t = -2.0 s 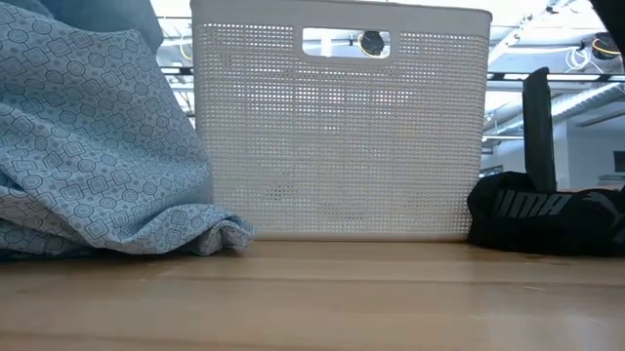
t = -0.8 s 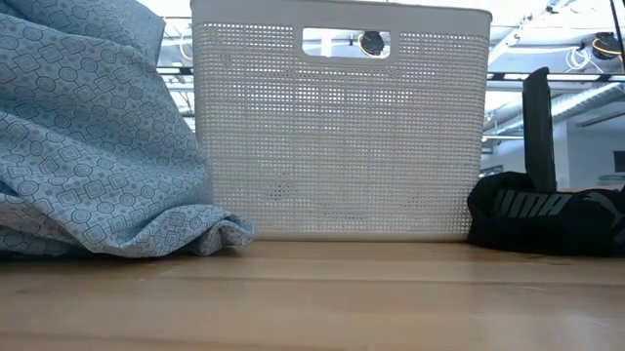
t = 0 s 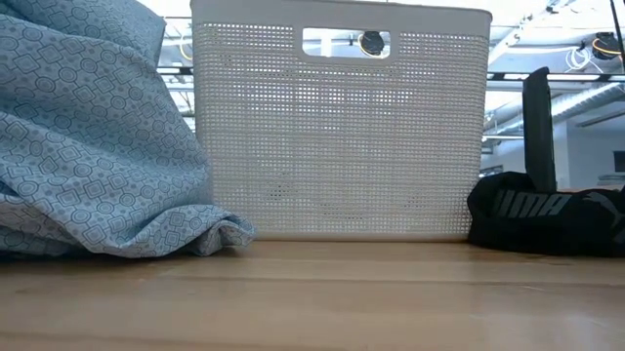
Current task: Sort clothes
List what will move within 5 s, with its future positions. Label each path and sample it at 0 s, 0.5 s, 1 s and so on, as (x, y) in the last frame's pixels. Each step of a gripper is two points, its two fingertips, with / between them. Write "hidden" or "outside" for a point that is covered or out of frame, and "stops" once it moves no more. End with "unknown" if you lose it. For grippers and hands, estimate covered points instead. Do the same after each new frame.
light blue patterned garment: (96, 142) (96, 142) (96, 142) (106, 156) (156, 185) stops
robot's left gripper: (121, 1)/outside (108, 131)/(113, 122) (88, 171)/(94, 166) (71, 205)/(74, 200) (27, 211)/(34, 199) (78, 107)/(86, 102) (135, 77)/(144, 74) (177, 102)/(186, 99) (199, 122)/(208, 120) (215, 150)/(225, 145) (211, 193)/(219, 190)
robot's right gripper: outside outside outside outside outside outside outside/(370, 11) (374, 29)/(376, 44) (372, 64)/(385, 67) (411, 97)/(429, 106) (414, 83)/(431, 94)

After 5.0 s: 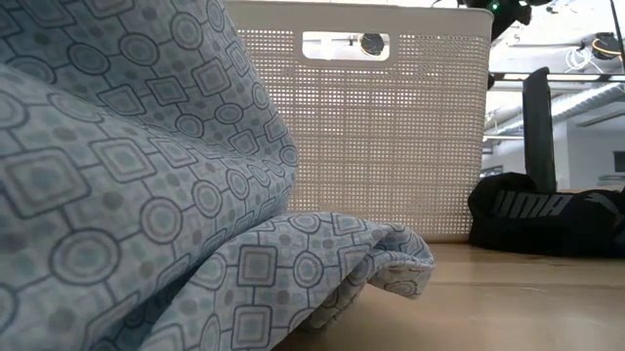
robot's left gripper: (211, 193)/(219, 190) (179, 179)/(179, 179) (195, 47)/(195, 47) outside outside outside outside outside outside outside outside
robot's right gripper: (414, 83)/(431, 94) (417, 80)/(434, 91) (415, 79)/(432, 90) (411, 73)/(427, 85) (402, 57)/(416, 71) (387, 6)/(389, 29) outside outside outside outside outside

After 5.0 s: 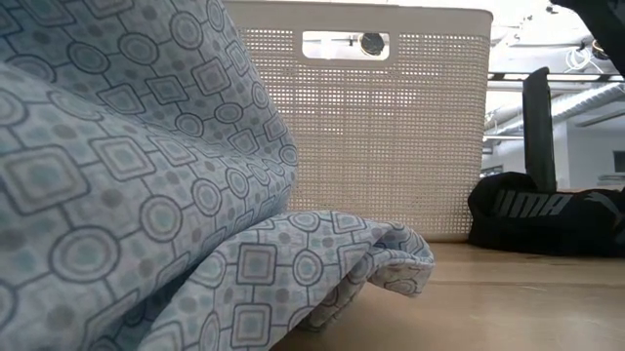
dark green patterned shirt: hidden hidden hidden hidden hidden (474, 86) (542, 95) hidden (502, 162) (507, 169) (513, 181)

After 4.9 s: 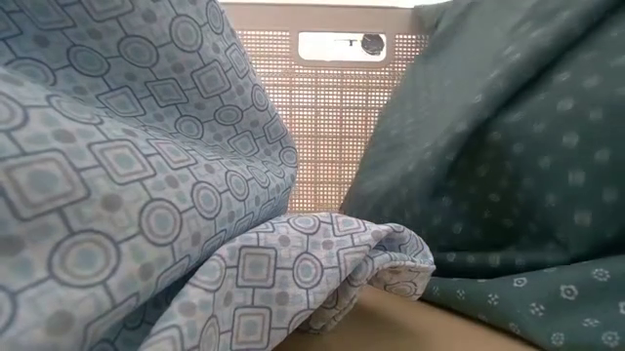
dark green patterned shirt: (510, 175) (527, 205) (526, 208) stops
white laundry basket: (337, 122) (337, 122) (337, 122) (337, 122) (337, 122) (317, 125) (276, 132) (252, 134) (228, 137) (213, 138) (213, 138)
robot's left gripper: outside outside outside outside outside outside outside outside (222, 8)/outside (235, 3)/outside (198, 4)/outside
robot's right gripper: outside outside outside (474, 1)/(500, 24) (513, 63)/(513, 63) (451, 90)/(451, 90) (373, 126)/(373, 126) (311, 95)/(311, 95) (322, 82)/(322, 82) (384, 100)/(384, 100) (403, 115)/(403, 115)

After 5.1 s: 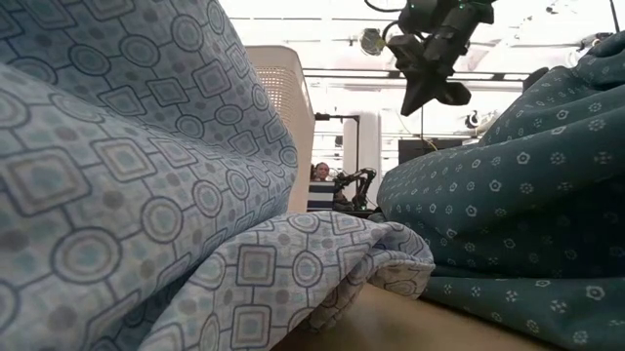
robot's left gripper: outside outside (40, 107)/(66, 101) (62, 155)/(84, 158) (75, 155)/(97, 162) (67, 210)/(94, 213) (73, 204)/(104, 211) (74, 225)/(105, 231) (106, 138)/(107, 138) outside outside

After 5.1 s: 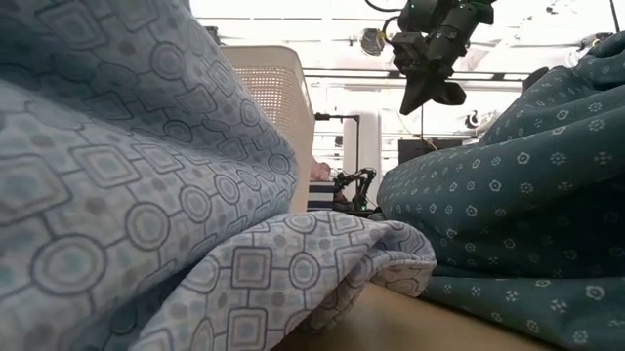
light blue patterned garment: (154, 194) (158, 192) (158, 192) (158, 192) (166, 193) (208, 198) (224, 200) stops
robot's left gripper: outside outside (101, 66)/(114, 55) (58, 111)/(60, 111) (16, 155)/(18, 156) (27, 203)/(29, 202) outside (24, 109)/(26, 109) (126, 112)/(130, 111) (118, 127)/(149, 122) (118, 119)/(143, 115)

